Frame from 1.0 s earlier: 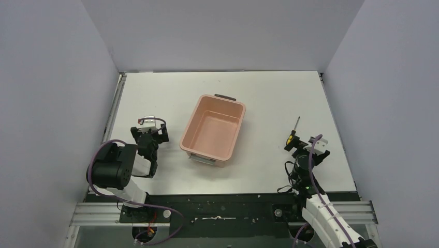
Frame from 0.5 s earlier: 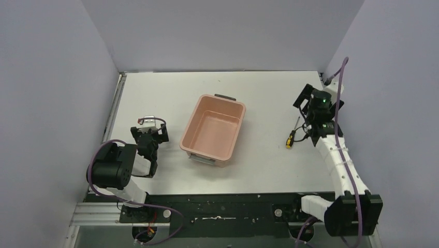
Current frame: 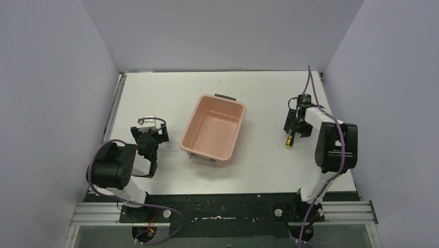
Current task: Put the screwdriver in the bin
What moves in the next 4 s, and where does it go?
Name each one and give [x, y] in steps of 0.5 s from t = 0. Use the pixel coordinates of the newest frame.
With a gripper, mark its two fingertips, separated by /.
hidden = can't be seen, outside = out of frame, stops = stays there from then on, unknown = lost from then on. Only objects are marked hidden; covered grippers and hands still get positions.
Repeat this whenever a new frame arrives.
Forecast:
yellow and black screwdriver: [294, 133] [296, 131] [272, 108] [229, 114] [217, 131] [220, 139] stops
right gripper: [287, 130]/[306, 135] [293, 132]/[298, 134] [269, 108]/[274, 108] [226, 113]/[231, 113] [215, 132]/[220, 132] [215, 139]/[224, 138] [207, 129]/[231, 129] [224, 112]/[260, 113] [261, 118]/[297, 116]

